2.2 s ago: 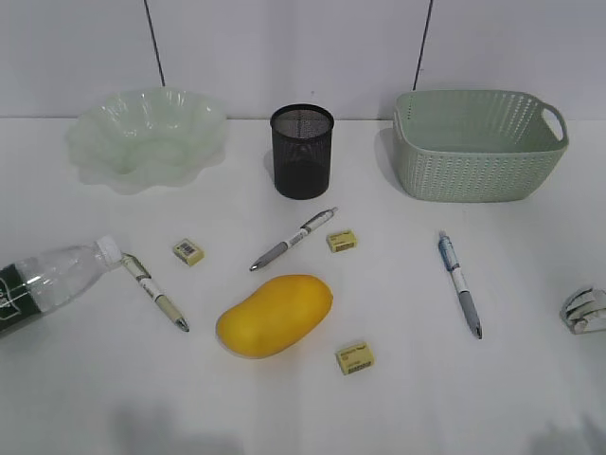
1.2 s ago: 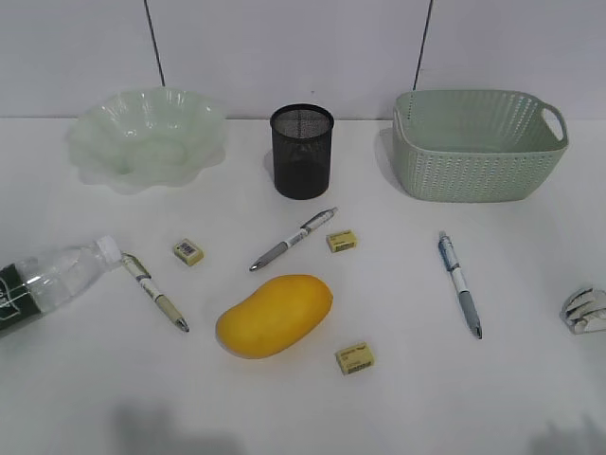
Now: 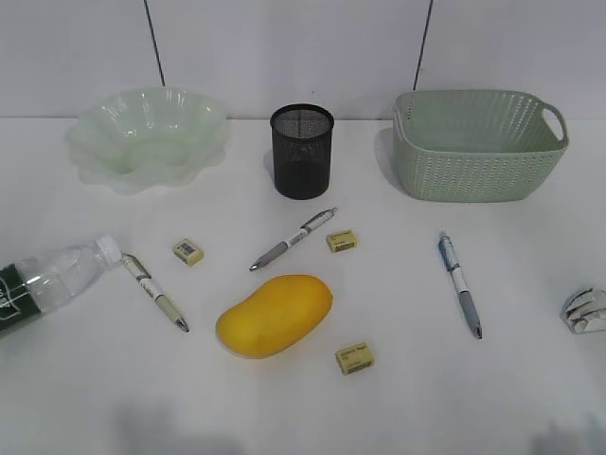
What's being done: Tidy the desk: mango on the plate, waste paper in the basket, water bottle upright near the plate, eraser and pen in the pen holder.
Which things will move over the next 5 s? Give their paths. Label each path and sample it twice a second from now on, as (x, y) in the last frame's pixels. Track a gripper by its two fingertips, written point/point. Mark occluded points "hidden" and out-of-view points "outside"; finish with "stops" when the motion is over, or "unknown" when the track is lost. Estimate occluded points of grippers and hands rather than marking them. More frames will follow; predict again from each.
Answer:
robot's left gripper: outside outside outside outside outside/(7, 175) (97, 209)/(140, 248) (170, 237)/(208, 281) (191, 278)/(224, 326) (208, 269)/(238, 324) (233, 270)/(264, 321) (239, 284)/(269, 333)

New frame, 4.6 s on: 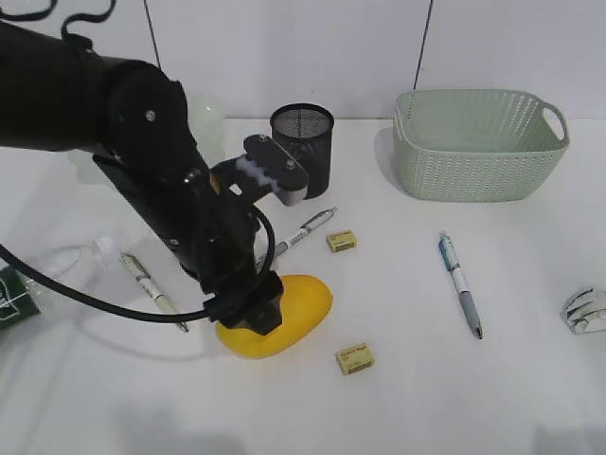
yellow mango: (275, 316) (275, 313) (275, 305) (275, 296) (279, 278) (271, 243) (183, 136) (102, 71) (116, 88) (135, 112) (141, 128)
robot's left gripper: (238, 273)/(269, 322) (240, 285)/(269, 334) (242, 292)/(270, 341) (249, 292)/(273, 333) (247, 290)/(271, 331) (246, 244)/(273, 285) (143, 138)/(183, 161) (62, 76)/(107, 88) (99, 101)/(139, 109) (116, 124)/(154, 130) (117, 123)/(157, 128)

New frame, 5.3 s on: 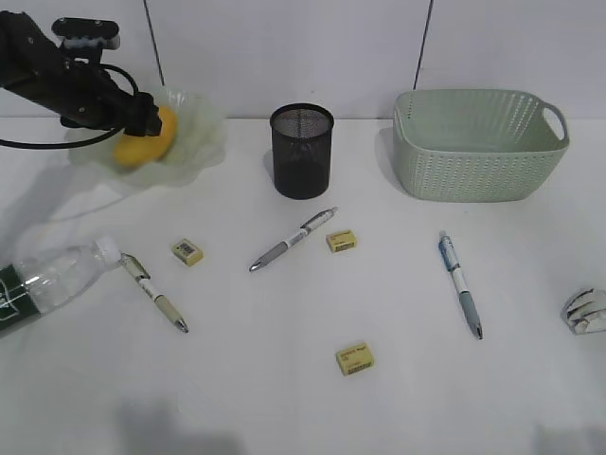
robot's left gripper: (116, 121)/(158, 127) (109, 102)/(152, 108) (76, 106)/(117, 112) outside/(45, 92) outside outside outside stops

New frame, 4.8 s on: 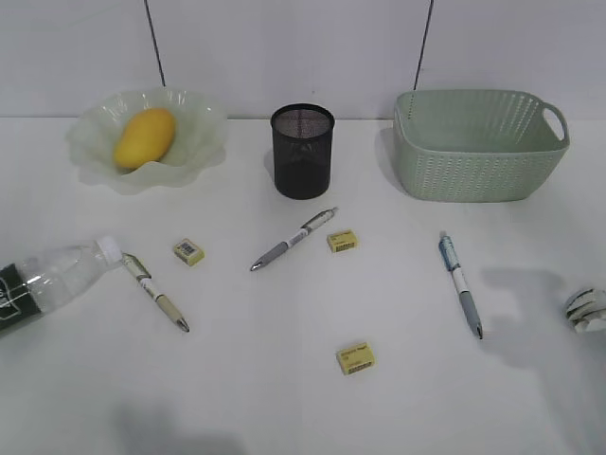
crumpled waste paper: (586, 311) (586, 311) (586, 311) (586, 311) (586, 311) (586, 311) (586, 311) (572, 304) (572, 277) (563, 163) (538, 61)
robot's right gripper: outside outside outside outside (594, 313)/outside (599, 319)/outside (585, 324)/outside (604, 318)/outside outside outside (570, 57)/(571, 57)

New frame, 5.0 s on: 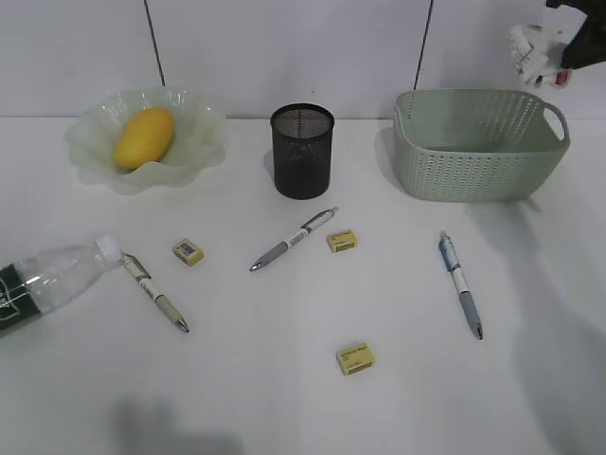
crumpled waste paper: (540, 56) (519, 118) (505, 156) stops
robot's right gripper: (576, 58)/(577, 58) (522, 91)/(524, 91) (495, 85)/(545, 93) (519, 70)/(571, 74) outside outside outside outside stops

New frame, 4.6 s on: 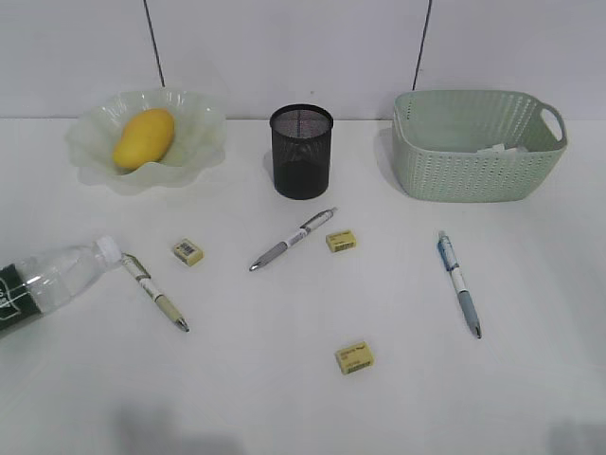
clear water bottle with green label: (49, 282) (49, 282) (49, 282) (49, 282) (49, 282) (49, 282) (49, 282) (49, 282) (49, 282) (49, 282) (46, 249)
robot's left gripper: outside outside outside outside outside outside outside/(23, 285) (13, 256)/(38, 294) (21, 268)/(41, 305) (35, 279)/(51, 310) (33, 251)/(54, 278)

